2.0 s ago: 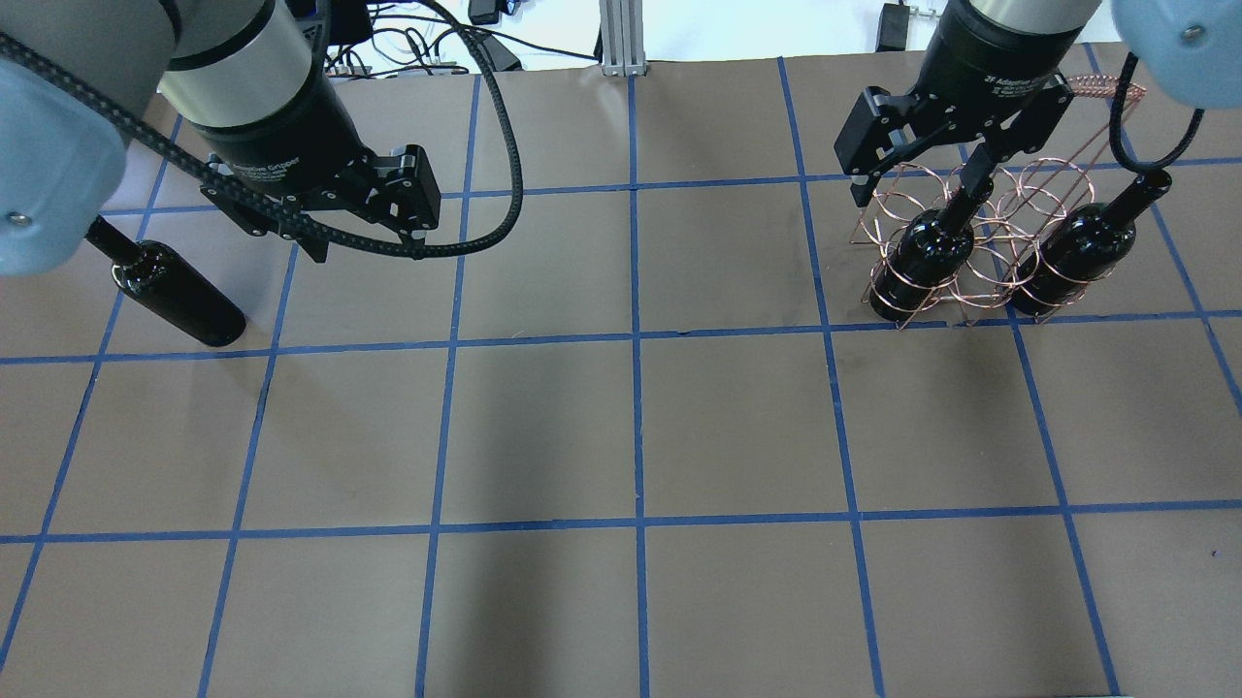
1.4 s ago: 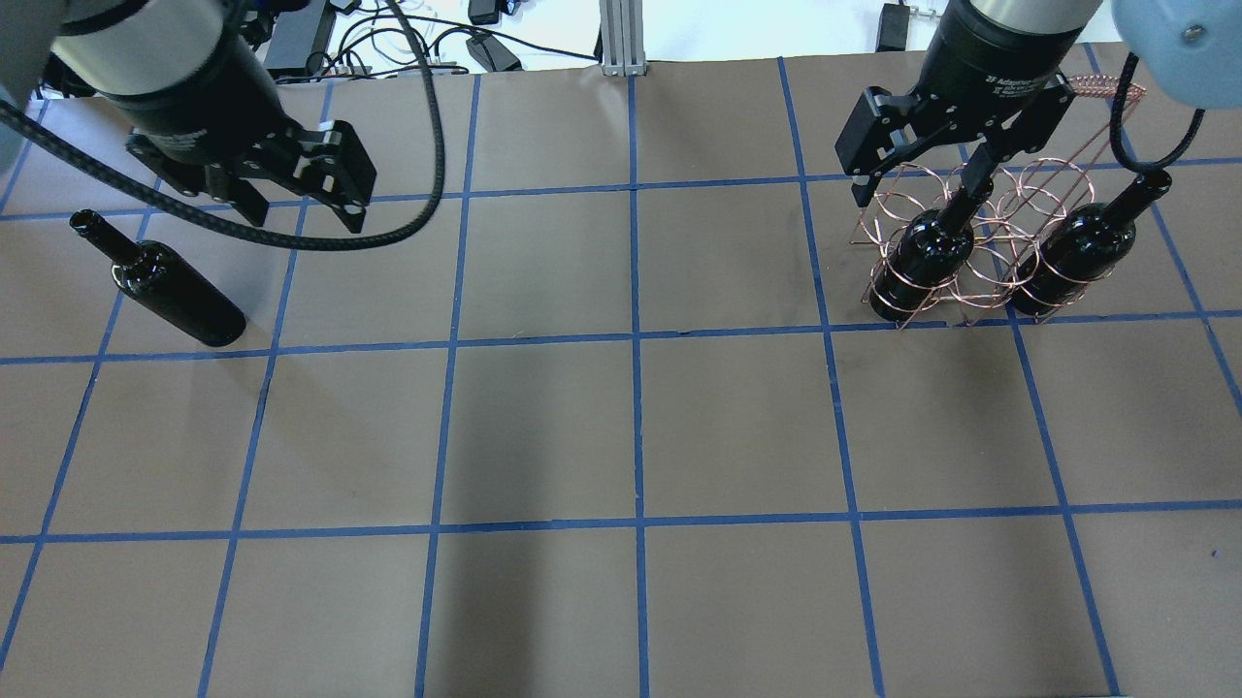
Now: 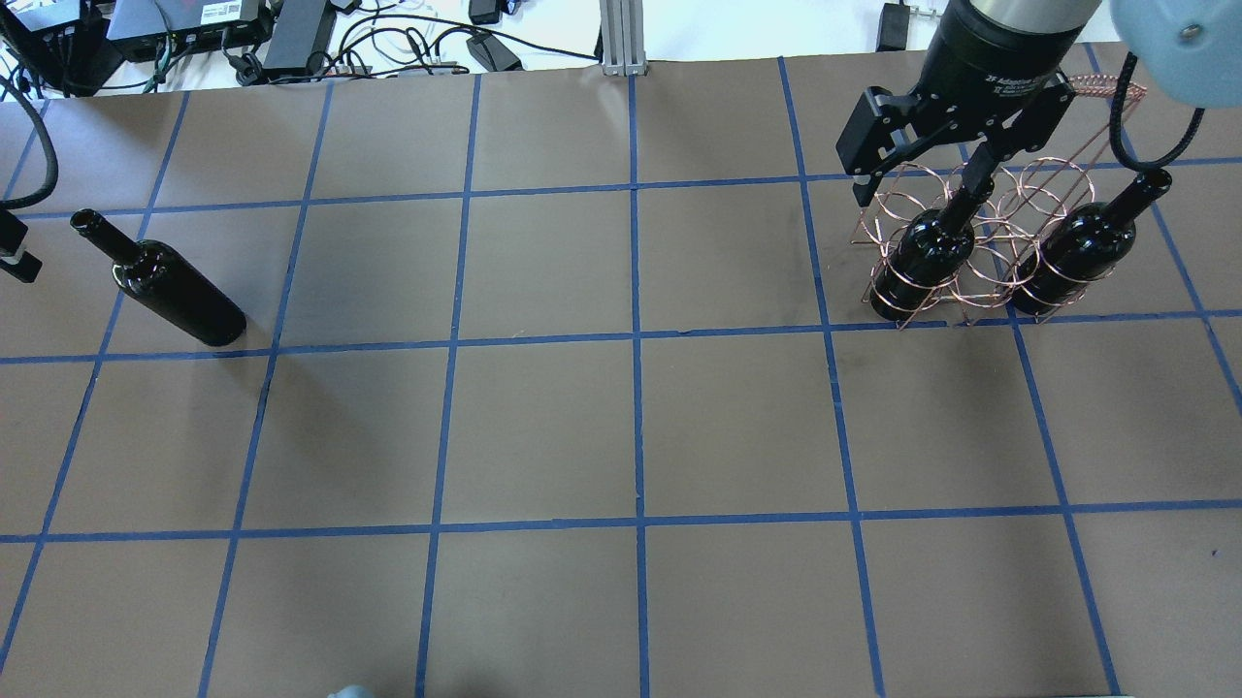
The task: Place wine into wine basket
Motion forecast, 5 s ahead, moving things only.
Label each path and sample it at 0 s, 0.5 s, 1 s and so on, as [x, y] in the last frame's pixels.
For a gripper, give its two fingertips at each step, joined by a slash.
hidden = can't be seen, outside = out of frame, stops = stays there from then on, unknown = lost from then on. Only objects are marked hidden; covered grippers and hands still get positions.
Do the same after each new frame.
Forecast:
dark wine bottle: [171, 287] [171, 287] [171, 287] [171, 287] [171, 287] [171, 287] [170, 287] [169, 287] [181, 294] [327, 323] [476, 387]
robot's left gripper: outside/[31, 272] outside/[55, 264] [45, 248]/[106, 250] [55, 241]/[110, 244] [69, 245]/[111, 247] [72, 241]/[111, 243] [81, 227]/[118, 230] [84, 229]/[112, 231] [110, 230]/[143, 228] [348, 278]/[384, 269] [474, 369]/[508, 358]

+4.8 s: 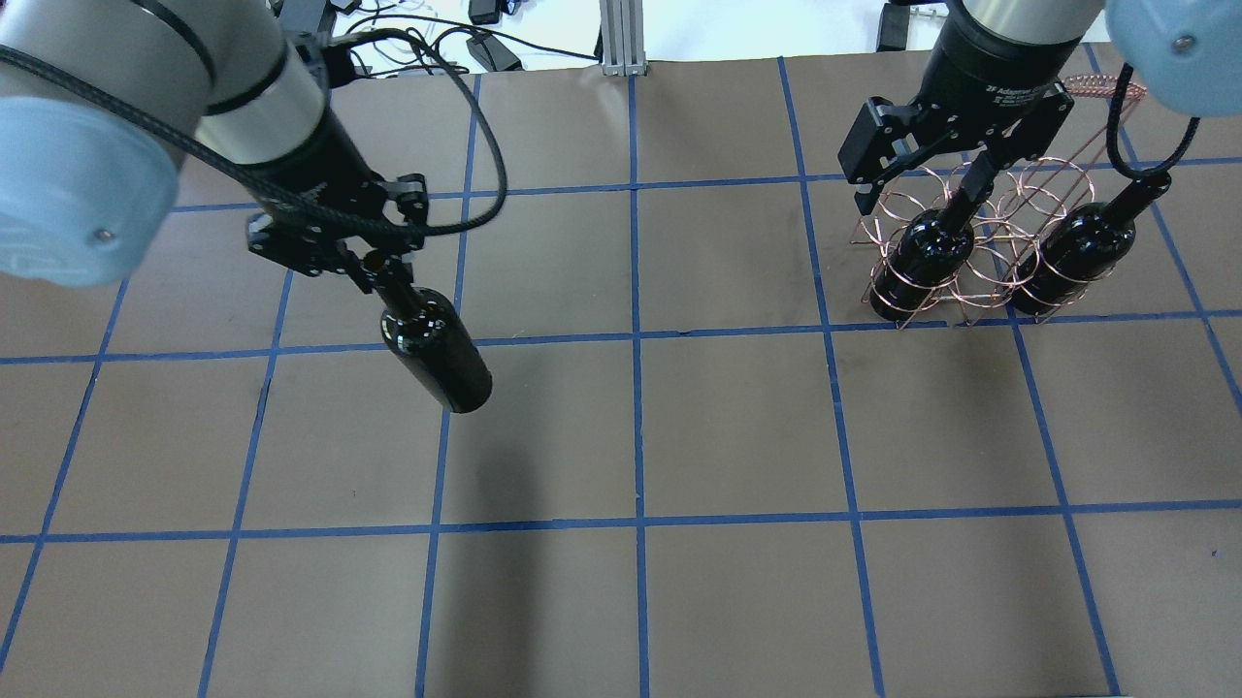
dark wine bottle: [433, 343] [521, 433] [523, 444] stops
robot's left gripper: [432, 317]/[467, 306] [493, 397]/[527, 386] [490, 404]/[524, 394] [485, 405]/[518, 395] [489, 401]/[522, 391] [484, 401]/[529, 386] [402, 333]/[503, 308] [224, 253]/[337, 246] [180, 233]/[295, 237] [202, 205]/[314, 211] [180, 215]/[295, 226]
robot's right gripper: [864, 201]/[964, 188] [863, 194]/[964, 182] [862, 190]/[963, 178] [863, 189]/[964, 177] [863, 195]/[963, 182] [862, 195]/[961, 182] [863, 196]/[963, 183] [855, 202]/[955, 191] [763, 211]/[867, 201] [614, 254]/[718, 240] [503, 331]/[604, 322]

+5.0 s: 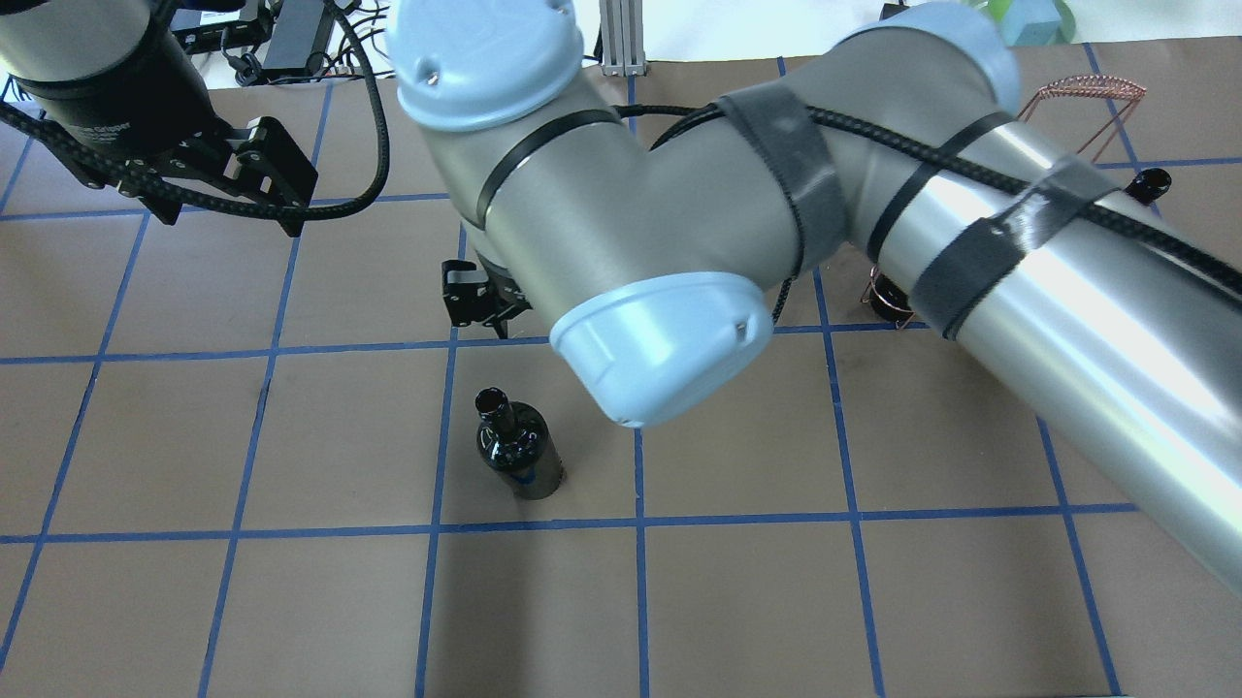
dark wine bottle: [518, 444] [518, 444] [518, 444] [518, 444] [518, 444] [519, 440] [524, 424] [529, 409] [559, 380] [713, 284] [865, 243]
robot's left gripper: [180, 215]/[295, 227] [170, 211]/[282, 227] [150, 208]/[255, 221] [137, 211]/[242, 220] [133, 212]/[239, 220] [133, 219]/[240, 226] [135, 226]/[241, 233] [141, 234]/[247, 241] stops
robot's right gripper: [498, 335]/[598, 326] [457, 369]/[554, 364] [455, 388]/[548, 386] [451, 400]/[540, 400] [458, 407]/[539, 410] [466, 411]/[531, 414] [472, 415]/[523, 418] [482, 415]/[513, 417] [528, 342]/[560, 342] [706, 230]/[739, 224] [908, 171]/[943, 160]

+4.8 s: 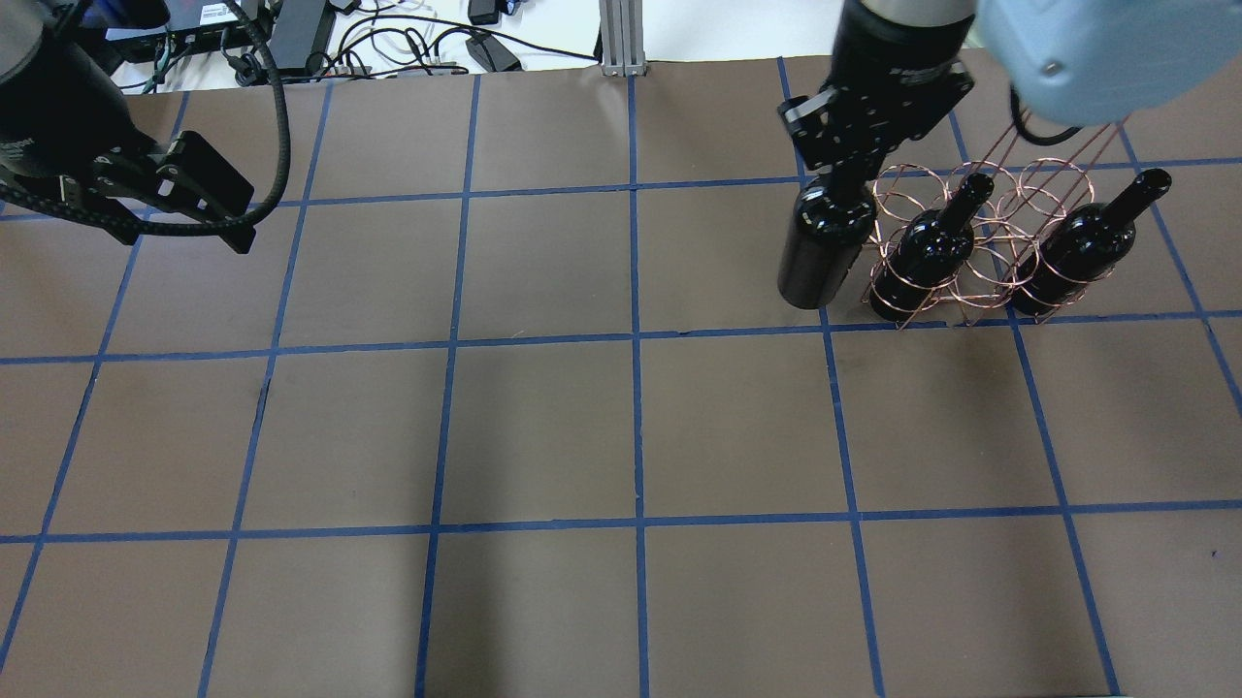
dark wine bottle: [825, 237] [908, 249] [995, 260] [1133, 221] [1114, 194] [1092, 195] [1067, 194] [1055, 196] [1053, 202] [1045, 208] [1037, 213]
robot's right gripper: [820, 185]/[854, 176] [967, 184]/[1003, 173] [1082, 185]/[1119, 174] [1204, 143]/[1238, 131] [1176, 119]/[1208, 108] [1154, 125]/[1185, 114] [1102, 123]/[1130, 112] [1099, 129]/[1126, 117] [1091, 133]/[1118, 122] [1083, 142]/[1109, 131] [1075, 149]/[1100, 139]

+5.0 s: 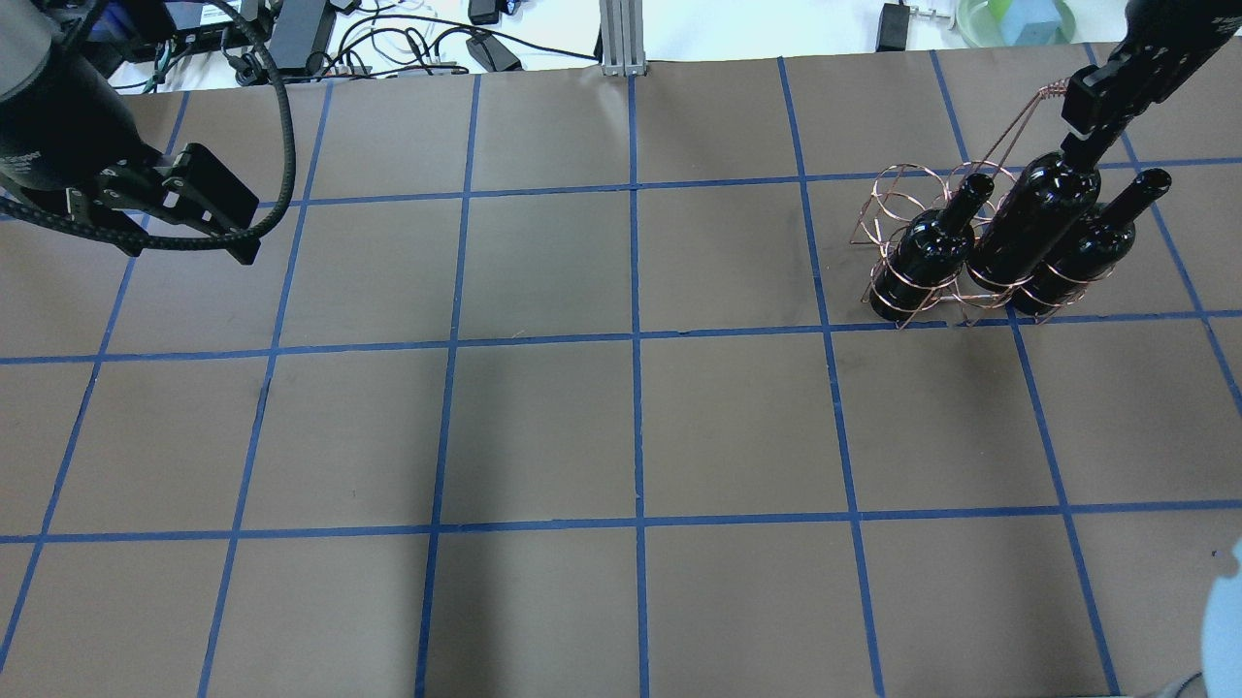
dark wine bottle: [1036, 213] [1033, 218] [1028, 222] [1018, 226] [1010, 232] [1004, 238] [998, 245] stops
robot's right gripper: [1074, 149]/[1100, 139] [1067, 155]/[1092, 145] [1060, 161]/[1085, 151] [1047, 162]/[1072, 152] [1037, 173]/[1061, 162] [1034, 180]/[1058, 170] [1028, 198]/[1051, 188] [1024, 200]/[1066, 182] [1049, 180]/[1125, 145] [1066, 152]/[1173, 124] [916, 161]/[1023, 143]

